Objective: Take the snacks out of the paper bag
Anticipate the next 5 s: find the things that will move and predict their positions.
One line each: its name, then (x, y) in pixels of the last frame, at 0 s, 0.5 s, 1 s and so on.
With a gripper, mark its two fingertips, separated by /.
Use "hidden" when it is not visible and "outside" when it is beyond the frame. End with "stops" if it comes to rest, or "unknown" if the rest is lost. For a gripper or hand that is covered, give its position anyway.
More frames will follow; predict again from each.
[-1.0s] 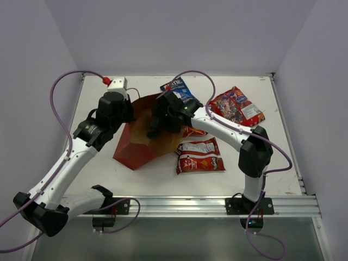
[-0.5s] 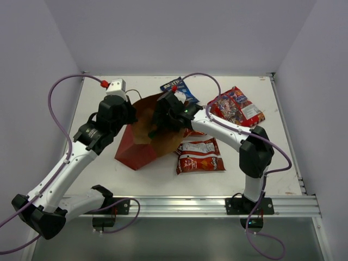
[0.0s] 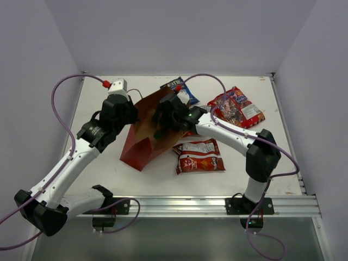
red-brown paper bag: (152, 129) (153, 129) (154, 129) (154, 130) (154, 131) (156, 127) (152, 126) (151, 124) (151, 122) (146, 116) (142, 114)
green and yellow candy packet: (159, 133) (161, 133) (161, 133) (160, 134) (158, 133) (158, 128) (146, 106) (181, 96) (218, 86) (230, 127) (233, 139)
robot's left gripper: (137, 110)/(137, 110) (137, 110)/(137, 110) (137, 110)/(137, 110) (137, 110)/(137, 110) (136, 111)/(136, 111) (135, 114)/(135, 114) (134, 114)/(134, 114) (134, 114)/(134, 114) (135, 112)/(135, 112) (125, 102)/(125, 102) (116, 102)/(130, 99)
robot's right gripper: (153, 119)/(167, 124) (158, 121)/(172, 126) (155, 113)/(170, 117) (156, 125)/(169, 129) (162, 126)/(167, 128) (162, 120)/(162, 120) (147, 96)/(147, 96) (149, 66)/(149, 66) (218, 74)/(218, 74) (229, 137)/(229, 137) (234, 143)/(234, 143)

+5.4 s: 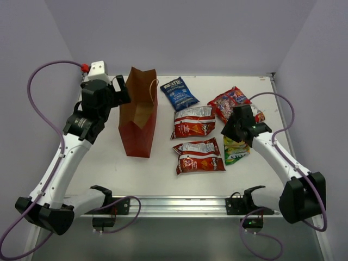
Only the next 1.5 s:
robot's left gripper: (104, 93)/(126, 89) (98, 90)/(121, 88) (78, 88)/(105, 86) (58, 94)/(88, 92)
robot's right gripper: (222, 132)/(229, 136) (223, 101)/(243, 106) (287, 94)/(316, 99) (299, 107)/(332, 112)

